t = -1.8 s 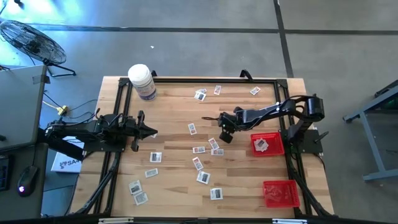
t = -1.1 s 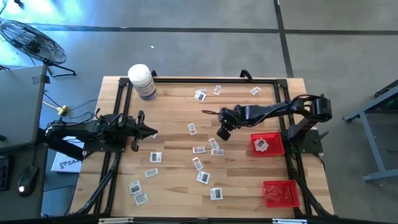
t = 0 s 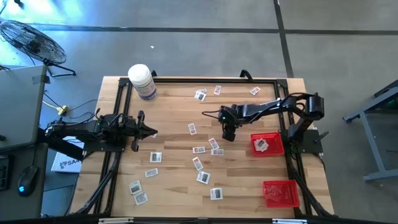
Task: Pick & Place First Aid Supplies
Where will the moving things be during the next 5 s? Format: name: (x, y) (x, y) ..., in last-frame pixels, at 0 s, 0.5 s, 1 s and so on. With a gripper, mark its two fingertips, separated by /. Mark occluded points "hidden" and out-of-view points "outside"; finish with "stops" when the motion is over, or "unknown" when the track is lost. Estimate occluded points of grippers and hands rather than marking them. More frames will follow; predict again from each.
robot's right gripper: (227, 127)/(228, 124) (230, 124)/(230, 123) (231, 123)/(231, 123) (248, 136)/(248, 136) (261, 146)/(261, 146) (259, 146)/(260, 144) (242, 103)/(245, 101) (241, 98)/(242, 98) (245, 95)/(246, 95) (249, 91)/(250, 91) (254, 93)/(254, 93)

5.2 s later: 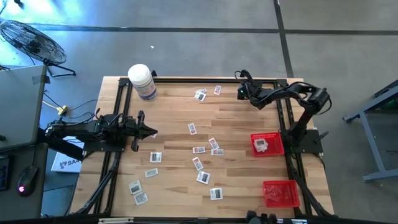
narrow white ointment sachet: hidden hidden (227, 118) (228, 118) hidden (228, 118) (228, 118) (228, 118) (228, 118) (228, 118) (226, 128)
robot's right gripper: (253, 93)/(253, 93) (245, 101)/(245, 101) (228, 121)/(228, 121) (226, 119)/(228, 117) (227, 120)/(231, 119) (227, 124)/(230, 123) (227, 125)/(230, 124) (229, 124)/(230, 123) (230, 122)/(230, 122) (232, 122)/(232, 122) (229, 129)/(229, 129)

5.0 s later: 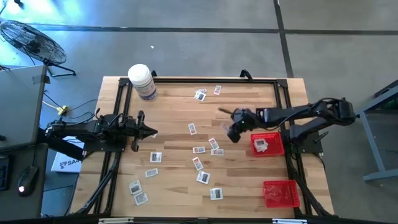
narrow white ointment sachet: (226, 128) (226, 155) (256, 179) (270, 190) (272, 192) stops
robot's right gripper: (229, 129)/(229, 129) (229, 155)/(229, 155) (260, 177)/(260, 177) (278, 189)/(278, 189) (279, 189)/(279, 189) (275, 197)/(276, 195) (230, 165)/(230, 163) (212, 145)/(212, 143) (206, 140)/(205, 135) (209, 141)/(208, 138) (209, 142)/(208, 139)

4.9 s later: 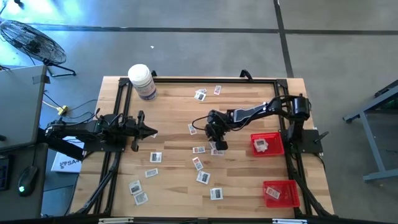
narrow white ointment sachet: (213, 144) (212, 144) (208, 144) (208, 144) (207, 143) (223, 159) (254, 185) (270, 194) stops
robot's right gripper: (209, 141)/(208, 138) (208, 143)/(207, 140) (208, 144)/(208, 141) (207, 140)/(207, 140) (204, 136)/(204, 136) (214, 154)/(214, 154) (255, 182)/(255, 182) (267, 185)/(267, 185) (268, 190)/(268, 189) (259, 185)/(259, 182) (218, 161)/(218, 157)

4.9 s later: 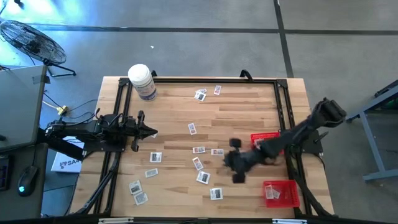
narrow white ointment sachet: (217, 152) hidden (217, 152) (216, 152) hidden hidden hidden (269, 189) hidden hidden (274, 194)
robot's right gripper: (223, 165)/(222, 161) (210, 154)/(210, 151) (212, 151)/(211, 149) (212, 151)/(212, 149) (213, 147)/(213, 147) (211, 146)/(211, 146) (224, 171)/(224, 171) (260, 185)/(260, 185) (270, 187)/(270, 187) (269, 189)/(270, 186) (253, 178)/(254, 175)

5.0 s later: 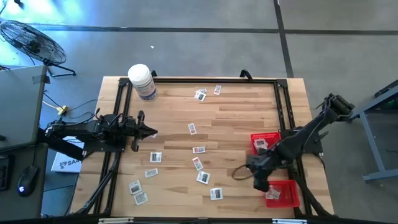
square white wipe packet: (216, 194) (216, 194) (216, 194) (216, 192) (217, 190) (232, 173) (247, 156) (258, 145) (260, 144) hidden (264, 147)
robot's right gripper: (253, 178)/(254, 175) (221, 179)/(219, 173) (210, 192)/(208, 186) (211, 187)/(209, 181) (215, 184)/(214, 180) (215, 179)/(215, 179) (232, 159)/(232, 159) (262, 138)/(262, 138) (264, 140)/(265, 139) (233, 145)/(233, 141) (202, 172)/(201, 167)

